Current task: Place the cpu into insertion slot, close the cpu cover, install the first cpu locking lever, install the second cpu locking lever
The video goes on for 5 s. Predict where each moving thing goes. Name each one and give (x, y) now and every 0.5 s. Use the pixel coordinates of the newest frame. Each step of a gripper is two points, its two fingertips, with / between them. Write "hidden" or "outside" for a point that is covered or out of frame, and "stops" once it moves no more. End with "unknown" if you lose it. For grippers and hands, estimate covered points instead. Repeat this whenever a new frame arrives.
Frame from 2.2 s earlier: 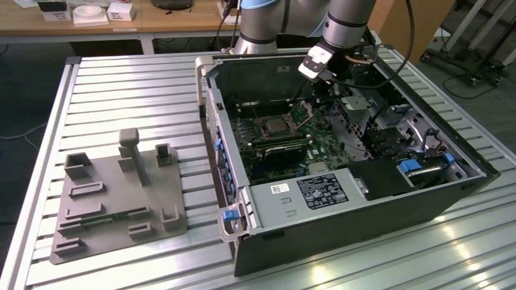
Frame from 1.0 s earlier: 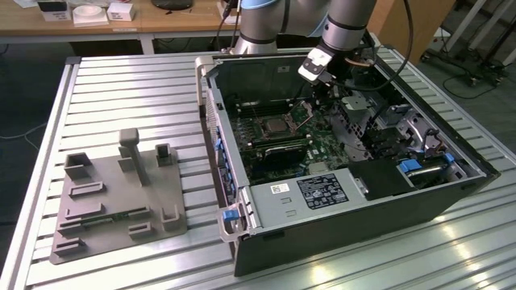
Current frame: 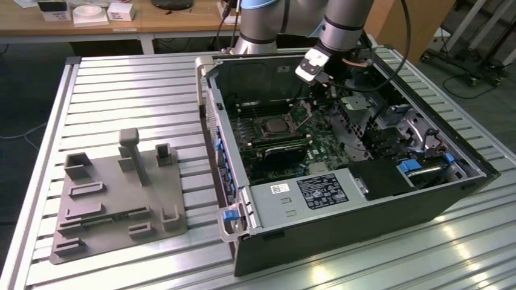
gripper: (313, 111)/(313, 111) (312, 111)/(312, 111) (310, 111)/(310, 111) (307, 111)/(307, 111) (305, 112)/(305, 112) stops

